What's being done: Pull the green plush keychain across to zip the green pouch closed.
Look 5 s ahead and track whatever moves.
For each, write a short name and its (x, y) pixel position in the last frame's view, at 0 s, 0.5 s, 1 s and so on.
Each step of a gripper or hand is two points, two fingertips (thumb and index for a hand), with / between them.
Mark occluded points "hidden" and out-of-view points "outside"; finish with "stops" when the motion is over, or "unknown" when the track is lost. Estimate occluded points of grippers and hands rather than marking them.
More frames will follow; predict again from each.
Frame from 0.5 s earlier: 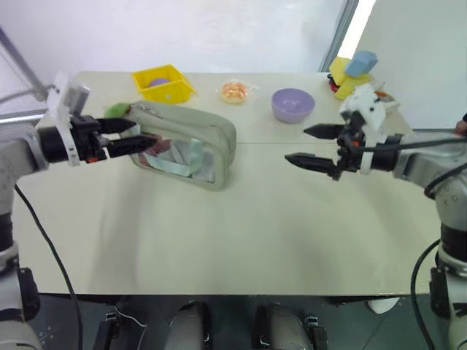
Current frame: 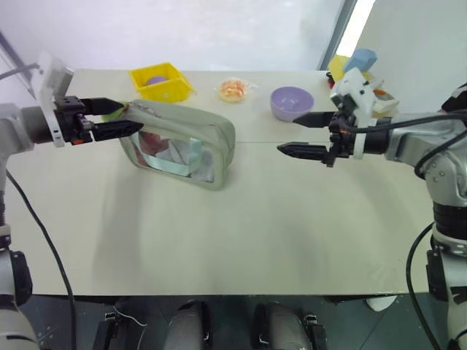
green zipper pouch: (179, 144) (184, 145) (189, 146) (204, 147) (214, 150) stops
green plush keychain: (114, 112) (122, 117) (130, 123) (145, 131) (152, 131) (155, 132) (155, 131) (158, 134) stops
left gripper: (124, 106)/(144, 125) (124, 107)/(144, 128) (123, 109)/(144, 131) (123, 107)/(143, 129) (123, 106)/(143, 128) (116, 105)/(137, 127) (117, 100)/(138, 122) (120, 117)/(140, 141) (141, 122)/(153, 140) (139, 106)/(155, 136) (152, 130)/(167, 155)
right gripper: (292, 121)/(277, 147) (267, 125)/(256, 143) (241, 128)/(236, 139) (238, 129)/(236, 136) (244, 134)/(242, 142) (263, 134)/(261, 144) (260, 128)/(255, 160) (260, 143)/(256, 151) stops

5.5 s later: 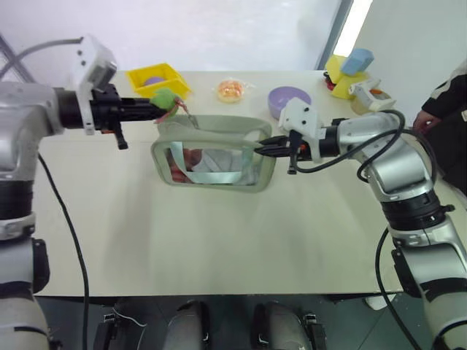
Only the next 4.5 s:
green plush keychain: (165, 101) (176, 118) (178, 121) (177, 121) (175, 120) (183, 116) (194, 110) (205, 104) (277, 112) (308, 124)
left gripper: (165, 104)/(168, 112) (166, 105)/(176, 128) (156, 109)/(167, 131) (157, 123)/(165, 137) (157, 138)/(163, 143) (157, 138)/(163, 143) (159, 139)/(165, 144) (161, 140)/(166, 145) (163, 138)/(168, 144) (164, 138)/(169, 144)
right gripper: (258, 142)/(253, 150) (257, 143)/(253, 151) (256, 140)/(252, 151) (255, 134)/(251, 151) (254, 129)/(250, 152) (236, 111)/(232, 130) (221, 107)/(217, 120) (205, 103)/(201, 111) (279, 112)/(273, 118) (310, 124)/(304, 129)
human hand: (412, 129)/(417, 137) (412, 133)/(418, 142) (416, 135)/(422, 145) (416, 135)/(422, 144) (416, 134)/(422, 143) (418, 134)/(423, 143) (418, 135)/(424, 146) (419, 136)/(425, 148) outside (422, 133)/(428, 142)

